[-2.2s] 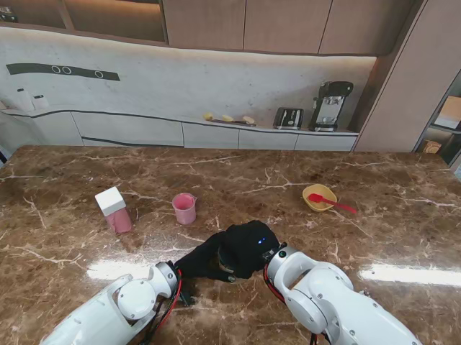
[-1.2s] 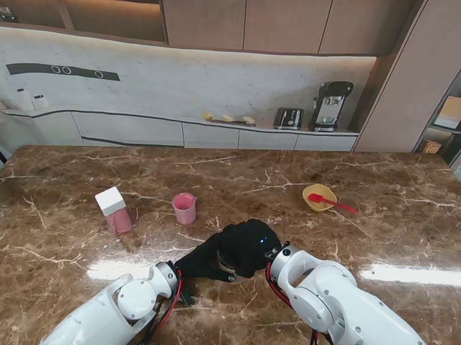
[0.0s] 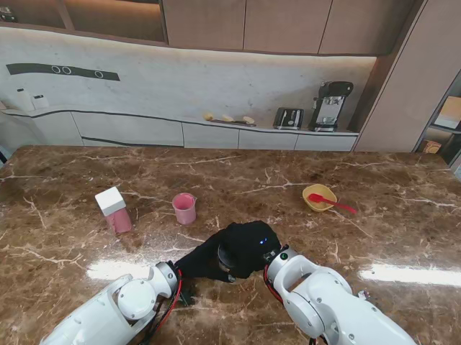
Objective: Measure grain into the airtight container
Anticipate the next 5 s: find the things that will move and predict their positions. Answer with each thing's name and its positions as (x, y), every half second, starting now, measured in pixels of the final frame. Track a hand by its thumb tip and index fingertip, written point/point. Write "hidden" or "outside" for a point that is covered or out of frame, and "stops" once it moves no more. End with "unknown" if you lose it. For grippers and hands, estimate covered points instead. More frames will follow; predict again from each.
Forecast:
right hand: (231, 274)/(222, 236) (228, 276)/(219, 231) (227, 278)/(216, 228) (232, 277)/(216, 235) (235, 274)/(220, 240) (237, 274)/(221, 239) (239, 276)/(222, 238) (240, 277)/(222, 238) (240, 277)/(221, 238) (240, 278)/(221, 238) (237, 277)/(222, 237)

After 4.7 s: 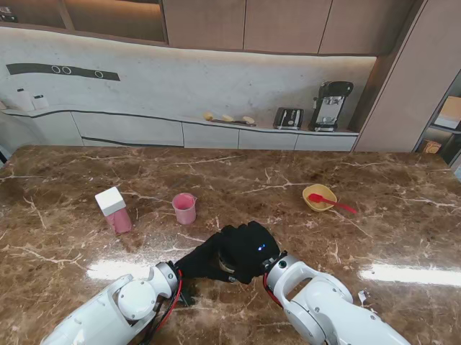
right hand: (241, 278)/(221, 238) (235, 276)/(223, 237) (231, 275)/(224, 236) (226, 276)/(226, 234) (228, 277)/(224, 235) (237, 277)/(218, 236) (243, 274)/(219, 243) (224, 274)/(221, 232) (242, 276)/(220, 239) (238, 279)/(220, 238) (234, 281)/(220, 237)

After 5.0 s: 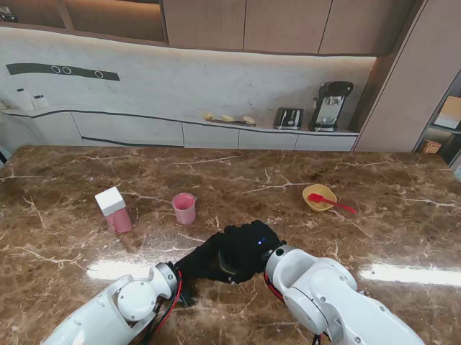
left hand: (233, 280)/(241, 237) (233, 280)/(241, 237) (233, 280)/(241, 237) (233, 280)/(240, 237) (233, 280)/(240, 237) (232, 280)/(239, 237) (232, 280)/(239, 237) (232, 280)/(239, 236) (233, 280)/(239, 236) (233, 279)/(238, 234) (225, 282)/(232, 231)
right hand: (233, 281)/(220, 237) (228, 277)/(220, 234) (227, 274)/(221, 233) (242, 276)/(218, 242) (232, 275)/(222, 239) (227, 274)/(224, 236) (225, 271)/(227, 234) (223, 267)/(230, 233) (221, 266)/(222, 231) (214, 263)/(218, 225) (221, 263)/(227, 222)

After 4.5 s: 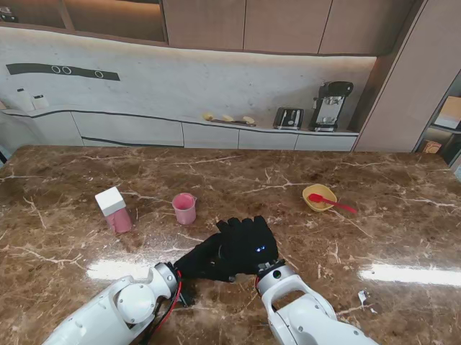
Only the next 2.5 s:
left hand: (233, 279)/(238, 234) (225, 283)/(232, 231) (214, 280)/(223, 227) (202, 268)/(210, 223) (196, 260)/(203, 225) (197, 259)/(204, 226)
right hand: (214, 263)/(218, 224) (222, 263)/(228, 221) (234, 260)/(240, 219) (250, 250)/(253, 216) (258, 242)/(259, 212) (259, 241)/(260, 211)

